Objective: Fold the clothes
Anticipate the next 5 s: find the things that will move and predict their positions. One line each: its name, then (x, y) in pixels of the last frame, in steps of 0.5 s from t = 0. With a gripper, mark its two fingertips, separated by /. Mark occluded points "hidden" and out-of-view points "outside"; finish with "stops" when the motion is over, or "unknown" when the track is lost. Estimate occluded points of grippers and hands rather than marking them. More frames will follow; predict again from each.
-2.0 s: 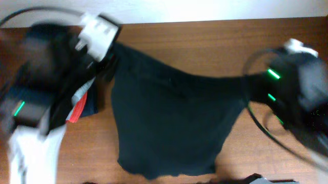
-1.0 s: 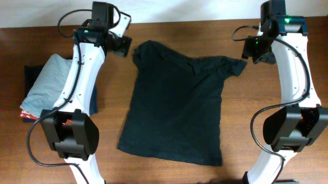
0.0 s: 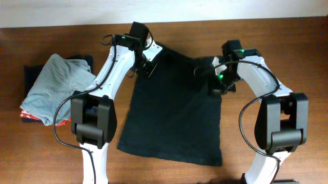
dark T-shirt: (177, 106) (177, 106) (183, 107) (197, 108) (210, 108) (217, 107) (224, 105) (227, 105) (226, 105) (198, 97) (192, 94)
robot's left gripper: (151, 73)/(151, 73) (147, 71)/(147, 71) (147, 71)/(147, 71) (147, 68)/(151, 70) (163, 68)/(164, 68) (160, 69)/(161, 69) (162, 68)/(165, 70) (182, 75)/(182, 75) (175, 72)/(175, 72) (134, 64)/(134, 64) (127, 67)/(127, 67)
robot's right gripper: (209, 93)/(209, 93) (214, 113)/(214, 113) (230, 122)/(230, 122) (265, 103)/(266, 104) (231, 95)/(231, 95) (225, 119)/(226, 119) (249, 104)/(250, 104) (239, 92)/(242, 92) (237, 94)/(239, 94) (235, 96)/(239, 97) (228, 108)/(230, 109)

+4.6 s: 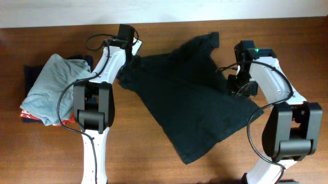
dark T-shirt: (191, 95) (193, 93) (194, 92) (192, 90) (191, 90) (185, 87) (175, 82) (168, 78) (172, 78) stops
robot's left gripper: (130, 65)/(130, 65) (127, 67)/(127, 67) (128, 67)/(128, 67) (160, 52)/(160, 52) (179, 60)/(179, 60) (166, 51)/(166, 51) (139, 48)/(139, 48) (139, 48)/(139, 48) (139, 48)/(139, 48) (130, 40)/(142, 44) (119, 26)/(131, 30)
robot's right gripper: (234, 96)/(238, 97) (232, 109)/(233, 109) (260, 109)/(264, 110) (254, 102)/(258, 104) (223, 105)/(228, 107) (213, 114)/(217, 115) (210, 111)/(215, 113) (209, 115)/(210, 115) (229, 112)/(229, 112) (232, 114)/(238, 116) (222, 107)/(222, 107)

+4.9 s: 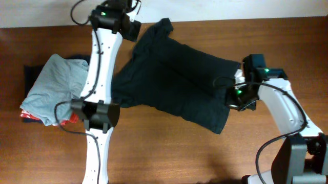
dark T-shirt: (173, 77) (179, 82) (184, 87) (187, 89) (187, 89) (187, 89) (200, 97) (209, 102) stops
robot's left gripper: (122, 29)/(133, 32) (112, 23)/(125, 27) (112, 25)/(125, 30) (112, 27)/(127, 31) (113, 35)/(121, 38) (114, 36)/(124, 39) (114, 36)/(125, 39) (130, 35)/(141, 40) (167, 68)/(172, 74) (172, 77)/(178, 83) (168, 74)/(176, 84)
robot's right gripper: (228, 106)/(228, 106) (212, 120)/(212, 120) (239, 139)/(239, 139) (251, 136)/(251, 136) (228, 115)/(230, 116) (218, 132)/(218, 133) (247, 145)/(247, 145) (249, 127)/(252, 128) (235, 104)/(247, 109) stops

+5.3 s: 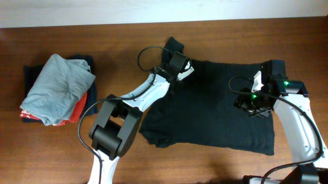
dark T-shirt: (209, 102) (205, 101) (201, 99) (199, 99) (199, 99) (199, 99) (191, 99) (187, 99) stops
robot's left gripper: (170, 74)/(176, 81) (167, 76)/(167, 76) (143, 70)/(143, 70) (122, 66)/(132, 74) (137, 79)/(148, 84) (142, 101)/(147, 103) (124, 101)/(124, 101) (113, 103)/(118, 103) (133, 97)/(133, 97) (136, 102)/(137, 102) (134, 105)/(135, 105)
robot's right gripper: (235, 104)/(246, 109) (235, 104)/(246, 109) (235, 104)/(246, 109) (235, 104)/(247, 109) (235, 104)/(247, 109) (235, 104)/(247, 109) (235, 104)/(247, 109) (236, 109)/(244, 113) (234, 139)/(234, 139) (247, 143)/(247, 143) (246, 133)/(246, 133)

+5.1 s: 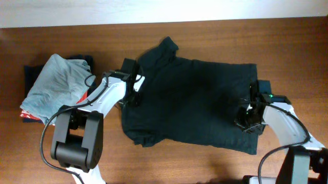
dark T-shirt: (187, 99) (187, 99) (195, 104) (200, 107) (200, 107) (200, 107) (192, 102) (186, 99) stops
robot's left gripper: (133, 104)/(134, 104) (133, 99)/(135, 100) (133, 99)/(134, 99) (134, 85)/(136, 86) (155, 67)/(155, 67) (154, 69)/(154, 69) (137, 64)/(137, 64) (124, 66)/(124, 66) (104, 46)/(120, 49) (89, 48)/(104, 50) (110, 108)/(123, 111)
robot's right gripper: (241, 128)/(241, 128) (231, 140)/(231, 140) (246, 148)/(246, 148) (247, 111)/(248, 112) (244, 97)/(244, 97) (243, 100)/(243, 100) (243, 102)/(243, 102) (242, 102)/(243, 103) (244, 99)/(249, 101) (247, 102)/(254, 106) (247, 103)/(254, 106)

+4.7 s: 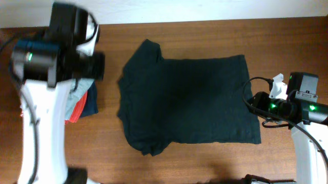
robot's left gripper: (83, 71)/(99, 72) (133, 131)/(142, 135) (144, 148)/(152, 153) (144, 146)/(156, 152) (150, 152)/(150, 152) (149, 150)/(149, 150) (139, 120)/(139, 120) (130, 119)/(137, 120) (147, 133)/(154, 136) (145, 135)/(157, 140) (147, 136)/(156, 140)

